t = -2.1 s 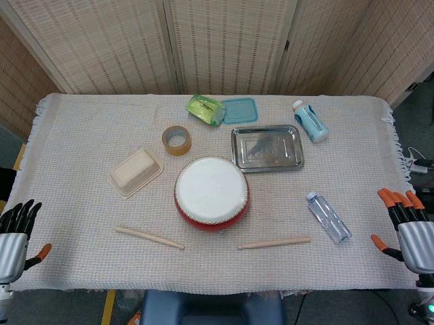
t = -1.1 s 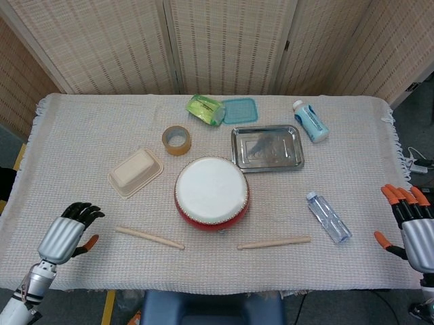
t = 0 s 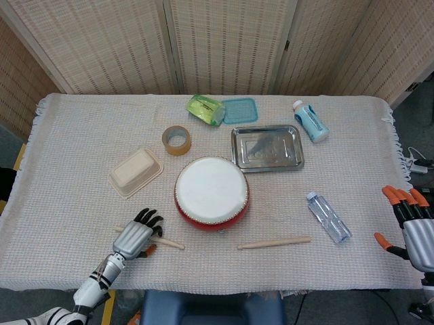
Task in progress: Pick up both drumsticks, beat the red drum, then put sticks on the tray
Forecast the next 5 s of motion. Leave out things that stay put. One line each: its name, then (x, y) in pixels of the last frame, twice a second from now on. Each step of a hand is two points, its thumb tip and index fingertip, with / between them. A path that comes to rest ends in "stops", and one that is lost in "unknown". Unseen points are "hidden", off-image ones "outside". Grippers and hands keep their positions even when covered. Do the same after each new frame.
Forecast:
wooden drumstick: (149, 238) (149, 237) (146, 231) (131, 221) (124, 216) (117, 220) (115, 225) (116, 226) (115, 230) (118, 236) (121, 238)
left robot hand: (155, 247)/(161, 235) (160, 244)/(164, 236) (157, 234)/(158, 227) (136, 219)/(140, 214) (121, 212)/(133, 215) (125, 218)/(128, 226) (133, 226)/(126, 228) (136, 229)/(127, 229) (141, 234)/(127, 234) (147, 241)/(129, 242) (152, 243)/(130, 244)

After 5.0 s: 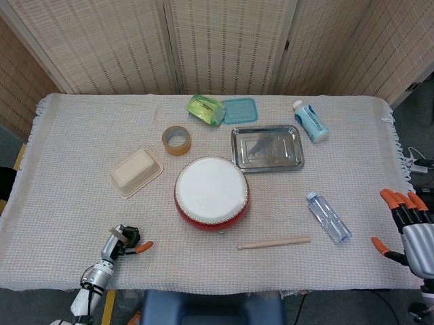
wooden drumstick: (121, 238) (125, 231) (112, 229) (104, 232) (102, 234) (101, 234) (100, 234) (101, 235) stops
wooden drumstick: (275, 243) (275, 243) (275, 243) (275, 243) (275, 243) (274, 239) (274, 233) (279, 225) (280, 219) (278, 223) (277, 225)
left robot hand: (152, 243)/(130, 244) (138, 230)/(127, 236) (117, 228)/(104, 236) (107, 228)/(92, 237) (105, 230)/(91, 239) (105, 231)/(90, 239) (104, 231)/(89, 240) (106, 233)/(90, 241) stops
right robot hand: (373, 239)/(382, 192) (368, 242)/(374, 194) (324, 248)/(321, 216) (284, 249)/(278, 234) (267, 249)/(261, 238) (263, 245)/(259, 236) (263, 238)/(262, 230) (277, 228)/(275, 219) (277, 233)/(268, 225) (271, 247)/(271, 233) (262, 251)/(275, 240)

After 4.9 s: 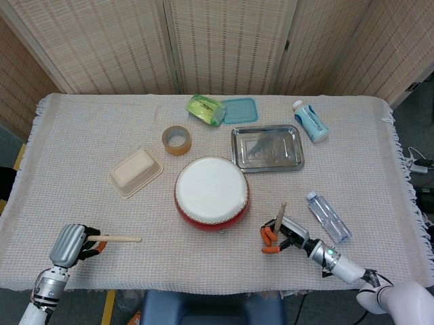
wooden drumstick: (102, 238) (101, 238) (102, 237) (103, 235) (115, 224) (138, 204) (157, 192) (170, 192) (173, 192) (172, 192) (170, 190)
wooden drumstick: (277, 224) (273, 227) (273, 231) (277, 231) (293, 210) (291, 178) (270, 168) (264, 169) (264, 171) (260, 166) (258, 169)
left robot hand: (107, 236)/(91, 243) (106, 236)/(89, 243) (107, 235)/(90, 242) (107, 232)/(91, 240) (115, 220)/(101, 226) (131, 201)/(120, 204) (147, 191)/(139, 194) (157, 191)/(151, 193) (160, 191)/(154, 193) (159, 191)/(153, 193) (157, 190)/(151, 192)
right robot hand: (263, 251)/(275, 239) (258, 255)/(275, 242) (255, 246)/(275, 241) (262, 240)/(280, 239) (283, 218)/(295, 218) (285, 184)/(293, 186) (264, 173)/(273, 176) (258, 175)/(267, 176) (259, 177)/(268, 178) (255, 171)/(264, 173) (253, 174)/(262, 176)

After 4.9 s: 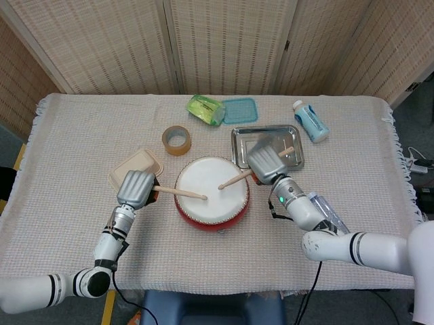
wooden drumstick: (170, 191) (167, 187) (166, 186) (169, 191) (169, 190) (167, 187) (166, 185) (169, 188) (171, 189) (171, 191) (163, 183)
left robot hand: (157, 190)/(151, 192) (154, 187)/(148, 189) (153, 186)/(147, 188) (156, 191)/(150, 193) (155, 190)/(150, 192) (153, 187)/(147, 189) (152, 185)/(146, 187) (155, 187)/(149, 189) (157, 189)/(151, 191) (157, 190)/(151, 192) (149, 183)/(144, 186)

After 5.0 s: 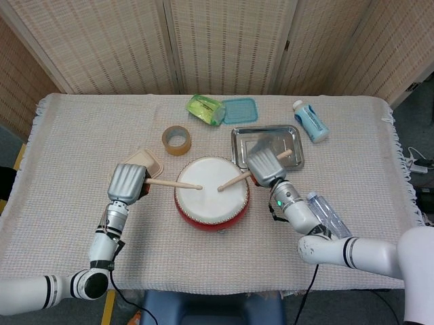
wooden drumstick: (163, 183) (167, 186) (172, 192) (151, 178) (142, 181) (132, 178) (125, 176) (129, 177) (142, 181) (159, 185) (172, 186)
wooden drumstick: (256, 171) (262, 169) (256, 165) (256, 169) (287, 150) (278, 150) (272, 154) (272, 157) stops
left robot hand: (149, 183)/(144, 186) (153, 186)/(149, 188) (157, 192)/(152, 194) (138, 179)/(132, 181) (132, 182)/(124, 183) (123, 180)/(114, 182) (117, 178)/(107, 180) (120, 180)/(111, 181) (130, 183)/(122, 184) (144, 186)/(137, 186) (155, 187)/(149, 187)
right robot hand: (252, 176)/(260, 178) (258, 175)/(266, 177) (252, 171)/(260, 172) (252, 175)/(260, 177) (281, 154)/(288, 156) (279, 156)/(278, 148) (276, 156)/(273, 138) (267, 157)/(262, 133) (260, 171)/(251, 147) (239, 187)/(231, 165) (214, 195)/(207, 175)

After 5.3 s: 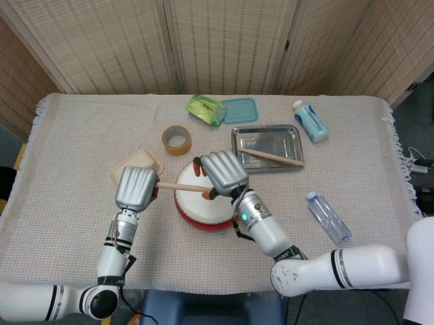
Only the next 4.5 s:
wooden drumstick: (176, 187) (180, 187) (183, 188) (185, 189) stops
left robot hand: (158, 188)/(152, 188) (162, 188)/(157, 188) (164, 189)/(159, 189) (166, 191)/(162, 190) (167, 192)/(163, 191) (168, 192)/(164, 192) (168, 192)/(165, 191) (169, 193)/(166, 179) (169, 192)/(169, 158) (166, 190)/(167, 149)
right robot hand: (203, 194)/(197, 175) (197, 195)/(193, 178) (191, 197)/(188, 181) (188, 196)/(187, 184) (186, 195)/(188, 187) (186, 194)/(189, 188) (186, 194)/(189, 188) (187, 194)/(189, 188) (188, 194)/(190, 188) (192, 192)/(194, 186)

